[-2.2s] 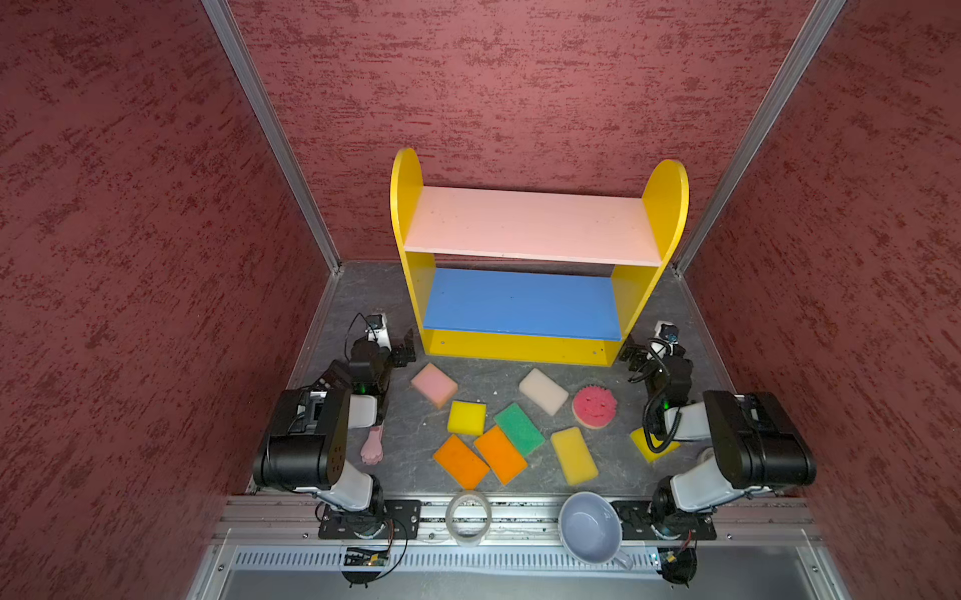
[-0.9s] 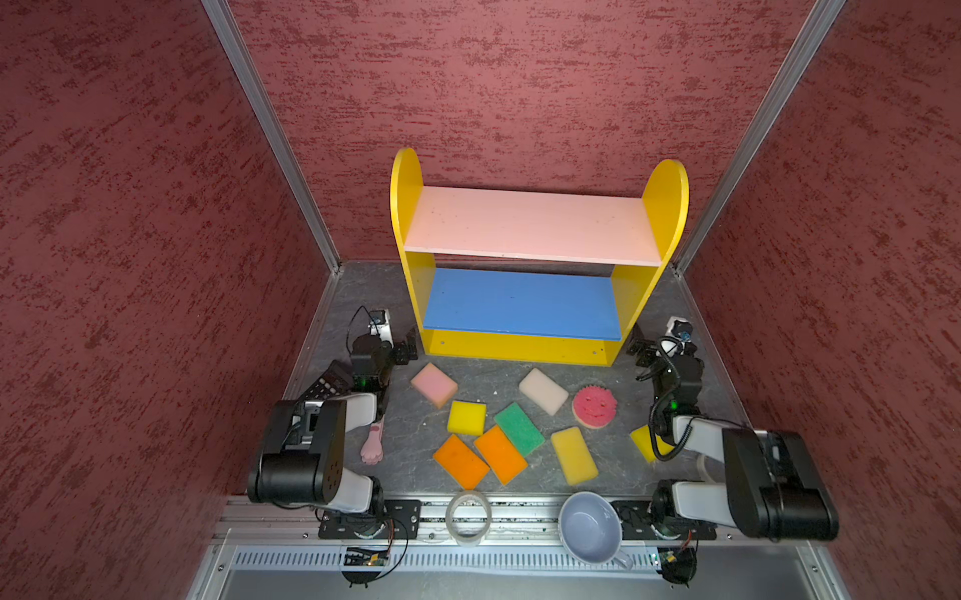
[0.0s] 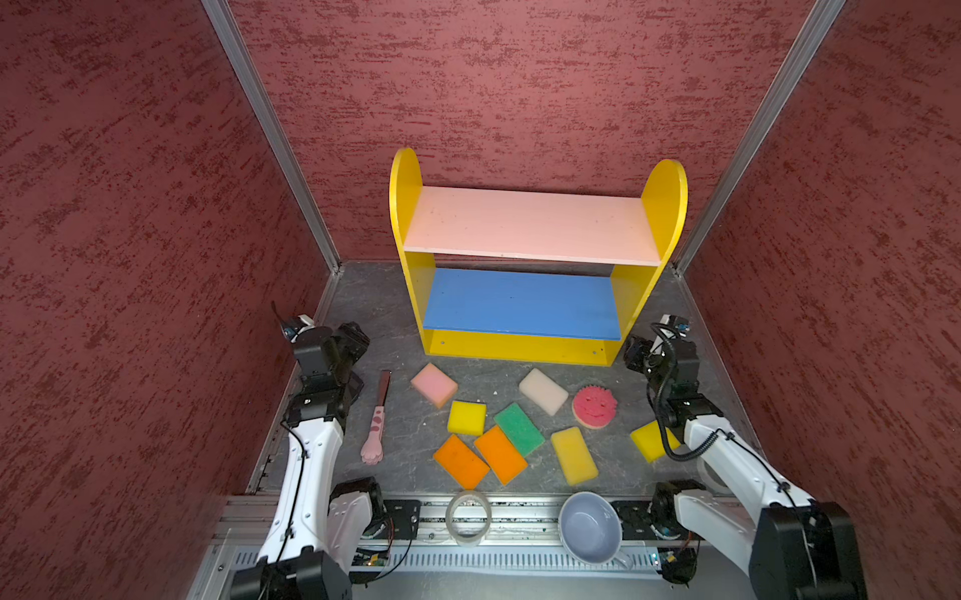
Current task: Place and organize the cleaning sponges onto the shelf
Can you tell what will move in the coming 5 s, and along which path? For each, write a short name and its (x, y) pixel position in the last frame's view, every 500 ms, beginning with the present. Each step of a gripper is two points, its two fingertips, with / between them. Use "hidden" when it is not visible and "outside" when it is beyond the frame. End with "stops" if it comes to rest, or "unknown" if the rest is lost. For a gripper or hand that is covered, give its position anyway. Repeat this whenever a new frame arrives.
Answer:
yellow shelf with pink and blue boards: (532, 268) (531, 264) (536, 253) (545, 250) stops
robot's left gripper: (339, 343)/(355, 324) (398, 342)/(415, 328) (410, 325)/(426, 311) (420, 304)/(436, 290) (419, 302)/(435, 289) (418, 304)/(434, 291) (413, 307)/(430, 293) (419, 326)/(433, 316) (445, 321)/(449, 318) stops
robot's right gripper: (625, 336)/(642, 342) (606, 328)/(621, 333) (600, 313)/(614, 319) (590, 313)/(607, 321) (582, 315)/(599, 324) (581, 314)/(597, 322) (582, 309)/(598, 316) (575, 317)/(585, 320) (584, 333)/(586, 334) (600, 330)/(602, 331) (583, 336)/(589, 337)

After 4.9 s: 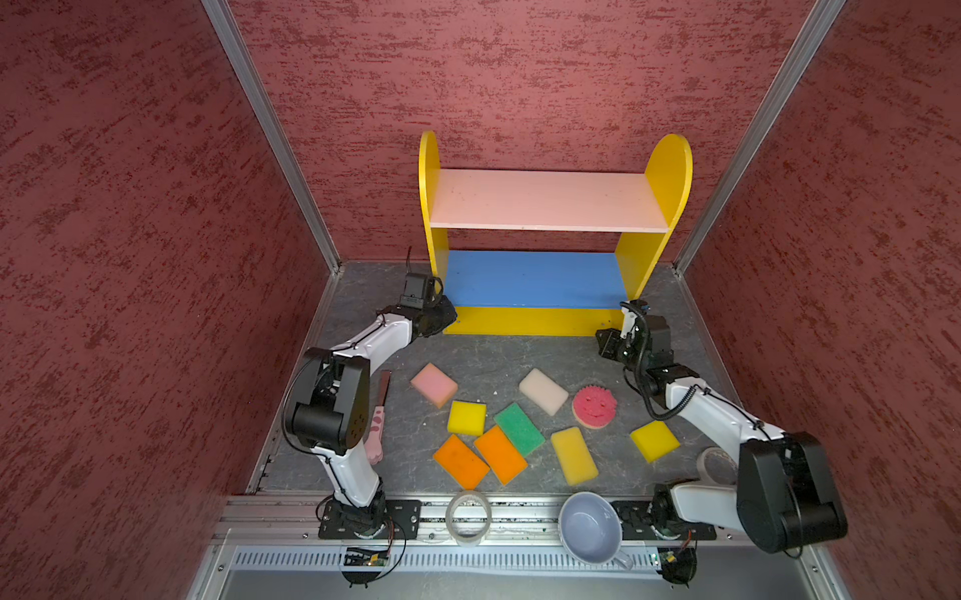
pink rectangular sponge: (434, 384) (434, 384) (435, 384) (436, 383) (439, 378) (446, 374) (450, 372) (455, 369) (466, 361) (483, 345) (479, 324)
robot's left gripper: (449, 316)/(455, 312) (427, 344)/(443, 334) (412, 389)/(428, 378) (415, 405)/(430, 392) (428, 390)/(440, 380) (434, 384)/(445, 374) (435, 388)/(446, 379) (442, 382)/(453, 374) (436, 370)/(451, 359) (412, 382)/(429, 369) (409, 392)/(427, 378)
robot's right gripper: (595, 333)/(599, 334) (523, 368)/(531, 366) (461, 381)/(474, 375) (447, 386)/(460, 379) (449, 386)/(457, 382) (463, 379)/(475, 377) (457, 377)/(467, 375) (462, 378)/(462, 378) (476, 370)/(476, 370) (492, 354)/(492, 354) (488, 335)/(488, 335)

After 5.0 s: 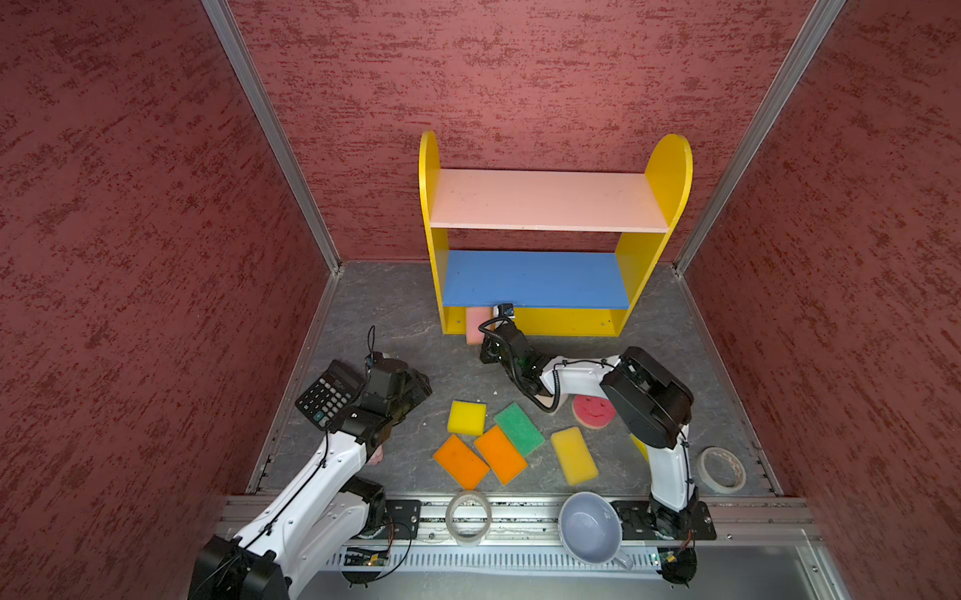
robot's right gripper: (488, 335)/(488, 335) (489, 332)/(494, 332) (494, 350)/(507, 352) (481, 360)/(481, 360) (482, 343)/(482, 343) (486, 333)/(486, 333) (489, 338)/(489, 338) (489, 329)/(489, 329) (489, 326)/(489, 326) (495, 337)/(495, 337) (500, 342)/(504, 344)

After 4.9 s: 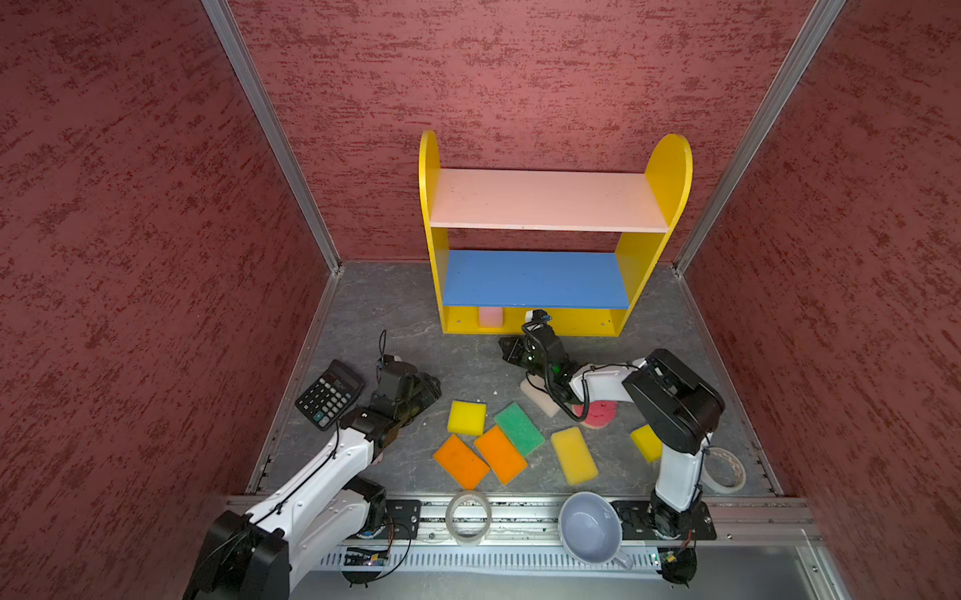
small thick yellow sponge: (467, 418) (467, 418) (468, 418) (475, 410) (474, 404) (471, 400) (471, 398) (469, 393) stops
robot's left gripper: (422, 395)/(439, 382) (427, 419)/(446, 405) (448, 417)/(466, 406) (464, 403)/(469, 400) (464, 399)/(467, 397) (459, 395)/(462, 394) (452, 396)/(466, 387) (441, 397)/(457, 387) (433, 395)/(451, 383) (425, 396)/(445, 381) (444, 366)/(450, 362)
robot's right gripper: (500, 341)/(502, 341) (484, 381)/(497, 378) (488, 392)/(501, 386) (495, 394)/(509, 388) (493, 394)/(507, 389) (488, 394)/(504, 389) (478, 402)/(491, 398) (475, 396)/(475, 396) (486, 378)/(486, 378) (481, 381)/(492, 376) (488, 394)/(488, 394)

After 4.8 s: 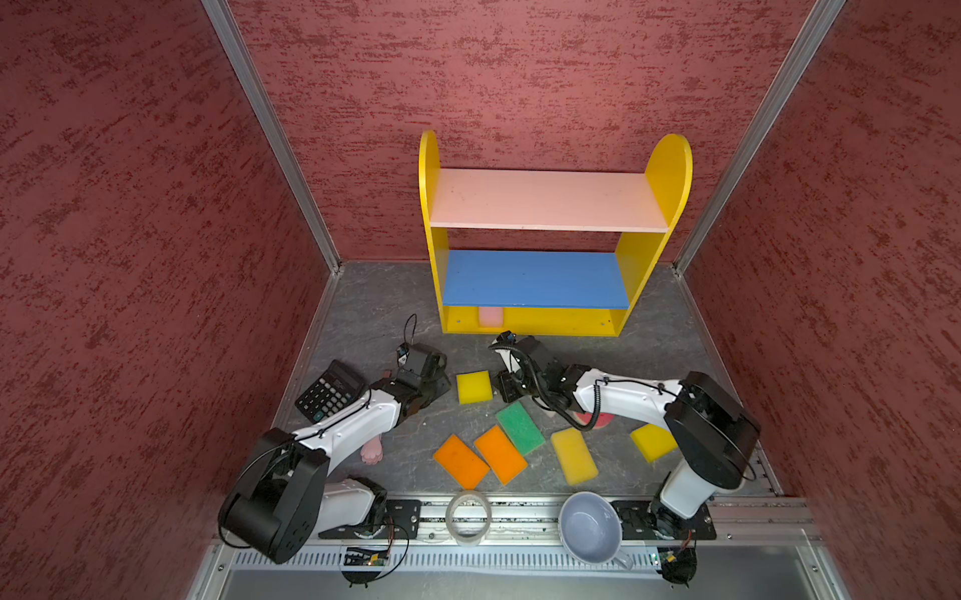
small thick yellow sponge: (475, 387) (475, 388) (474, 384) (473, 379) (474, 379) (476, 378) (508, 352) (532, 325) (533, 319) (535, 318) (529, 330)
robot's left gripper: (432, 387)/(446, 378) (452, 357)/(457, 354) (452, 377)/(457, 374) (451, 377)/(456, 373) (442, 385)/(452, 378) (442, 387)/(452, 380) (437, 383)/(449, 374) stops
robot's right gripper: (491, 383)/(494, 382) (481, 415)/(481, 415) (485, 391)/(485, 391) (491, 381)/(496, 380) (481, 383)/(493, 381) (485, 390)/(485, 390) (525, 348)/(525, 348) (538, 337)/(538, 337) (540, 332)/(540, 332) (545, 326)/(546, 326) (541, 339)/(541, 339)

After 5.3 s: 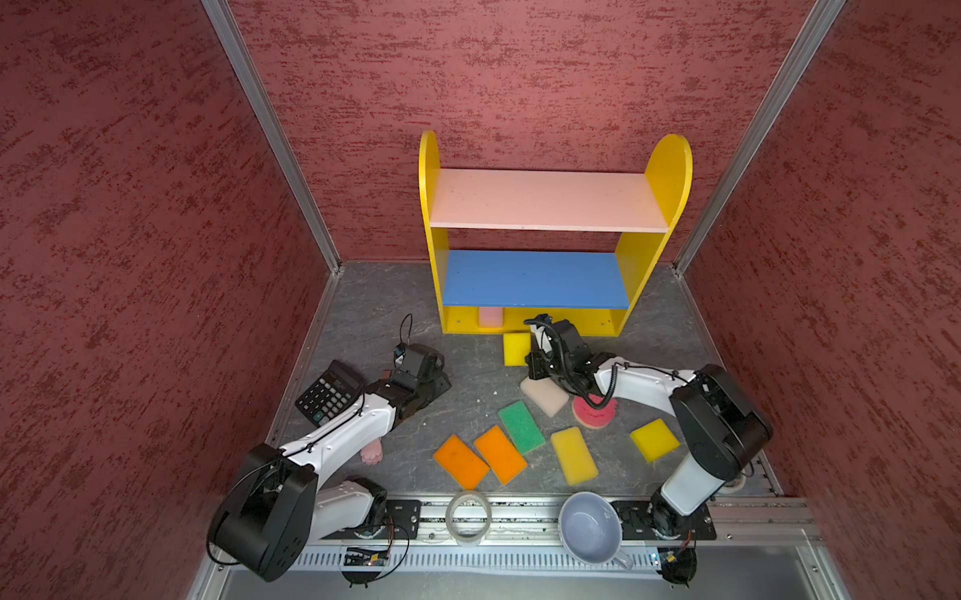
small thick yellow sponge: (518, 349) (488, 377) (482, 388) (482, 388) (481, 388) (480, 387) (479, 379) stops
green sponge: (521, 427) (521, 427) (521, 427) (519, 426) (516, 423) (516, 411) (526, 363) (541, 335) (550, 325) stops
beige sponge: (544, 391) (544, 391) (544, 391) hidden hidden (544, 392) (544, 393) (545, 376) (545, 364) (545, 370) (544, 375)
robot's left gripper: (432, 387)/(446, 377) (431, 387)/(445, 376) (429, 387)/(445, 375) (441, 357)/(456, 345) (453, 359)/(468, 349) (447, 356)/(463, 345) (432, 356)/(448, 345) (423, 378)/(439, 366) stops
robot's right gripper: (525, 360)/(525, 360) (491, 394)/(499, 391) (507, 393)/(518, 388) (519, 436)/(530, 430) (530, 443)/(545, 436) (526, 427)/(528, 426) (539, 365)/(539, 365) (549, 344)/(549, 344) stops

